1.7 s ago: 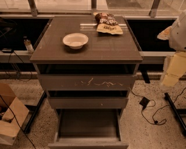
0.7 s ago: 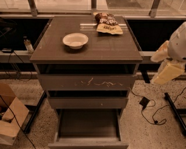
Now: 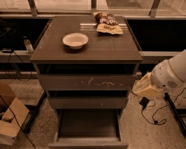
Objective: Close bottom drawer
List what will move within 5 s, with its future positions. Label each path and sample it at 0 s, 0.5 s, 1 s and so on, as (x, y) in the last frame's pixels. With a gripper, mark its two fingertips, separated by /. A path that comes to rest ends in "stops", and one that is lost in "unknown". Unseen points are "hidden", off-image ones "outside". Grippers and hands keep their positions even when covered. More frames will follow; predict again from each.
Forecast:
robot gripper: (133, 90)/(135, 93) (131, 93)/(132, 96) (123, 100)/(124, 103) (113, 110)/(114, 113) (104, 120)/(105, 123) (101, 125)/(102, 127) (100, 127)/(101, 129) (99, 130)/(100, 132) (98, 135)/(99, 137) (100, 138)/(101, 140) (101, 139)/(102, 142)

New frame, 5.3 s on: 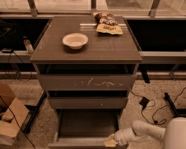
gray drawer: (89, 129) (89, 129) (89, 129) (89, 128) (89, 126) (89, 123) (89, 123) (89, 121) (89, 118) (89, 117) (89, 115)
robot gripper: (103, 141)/(104, 144) (105, 145)/(106, 147) (105, 147)/(106, 148) (105, 145)/(106, 148) (105, 143)/(106, 145) (105, 139)/(106, 141) (105, 139)/(106, 141) (103, 135)/(104, 138) (101, 131)/(102, 133) (100, 127)/(100, 131) (99, 123)/(97, 128)

